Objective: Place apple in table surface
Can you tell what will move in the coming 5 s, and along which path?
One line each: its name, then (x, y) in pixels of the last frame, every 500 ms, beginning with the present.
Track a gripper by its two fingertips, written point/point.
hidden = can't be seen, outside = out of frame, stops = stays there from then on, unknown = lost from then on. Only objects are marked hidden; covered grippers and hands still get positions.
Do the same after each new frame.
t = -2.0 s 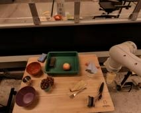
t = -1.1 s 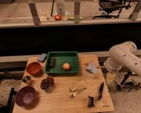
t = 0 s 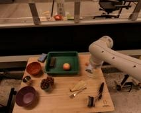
robot's right gripper: (95, 76)/(90, 61) (90, 72)/(84, 58) (86, 70)/(80, 57) (81, 68)/(75, 56) (79, 68)/(72, 56) (78, 67)/(71, 56) (77, 67)/(70, 56) (76, 66)/(69, 56) (74, 67)/(68, 56) (72, 67)/(66, 56) (71, 68)/(65, 57)

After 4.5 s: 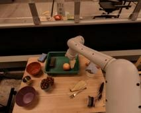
red-yellow apple: (66, 67) (66, 67) (66, 67) (66, 67) (66, 67) (66, 67) (66, 67) (66, 68) (66, 69) (66, 70) (66, 71)
robot's right gripper: (72, 67)/(66, 56) (71, 68)/(65, 57) (71, 69)/(64, 58) (71, 69)/(65, 59) (72, 69)/(65, 59) (71, 70)/(63, 60) (69, 71)/(62, 62) (66, 69)/(63, 66) (65, 66)/(64, 66) (66, 64)/(65, 63) (66, 65)/(65, 65)

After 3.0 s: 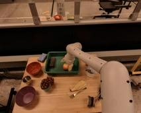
red-yellow apple: (66, 67) (66, 68) (66, 69) (66, 70) (66, 71) (66, 72) (66, 74) (66, 75) (66, 76) (66, 77) (66, 78)
robot's right gripper: (69, 71)/(62, 62) (66, 69)/(63, 66) (65, 66)/(64, 66) (66, 64)/(65, 63) (66, 65)/(65, 65) (65, 66)/(65, 65) (65, 70)/(65, 69) (66, 73)/(65, 72) (65, 76)/(65, 75) (66, 78)/(65, 77) (66, 79)/(66, 78)

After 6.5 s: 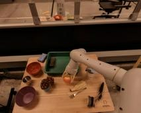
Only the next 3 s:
red-yellow apple: (67, 80) (66, 81) (64, 82) (63, 84) (63, 84) (63, 85) (65, 84)
robot's right gripper: (67, 79)/(66, 79) (67, 80)/(66, 80) (64, 82)/(63, 82) (63, 84)/(62, 83) (67, 86)/(58, 82) (70, 87)/(56, 81) (71, 86)/(57, 81)

